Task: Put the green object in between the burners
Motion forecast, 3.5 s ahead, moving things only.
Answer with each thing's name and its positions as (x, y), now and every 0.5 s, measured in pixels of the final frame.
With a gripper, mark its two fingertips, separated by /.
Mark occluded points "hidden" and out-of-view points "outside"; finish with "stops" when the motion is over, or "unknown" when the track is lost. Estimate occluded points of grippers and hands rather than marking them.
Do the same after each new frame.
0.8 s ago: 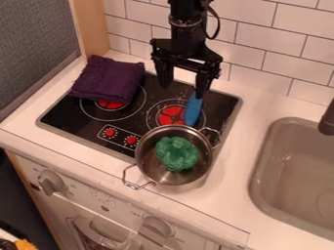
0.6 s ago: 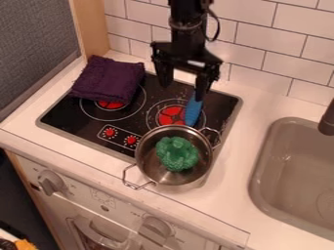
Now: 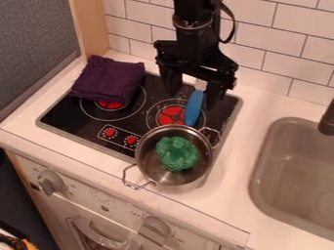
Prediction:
green toy broccoli: (177, 153) (177, 153) (177, 153) (178, 154) (180, 154) (183, 121) (174, 99) (165, 92)
black robot gripper: (172, 95)/(210, 109) (173, 137)/(209, 155) (162, 146)/(197, 164) (159, 148)/(187, 163) (165, 149)/(181, 157) (171, 117)/(184, 123) (162, 95)/(176, 99) (153, 87)/(167, 91)

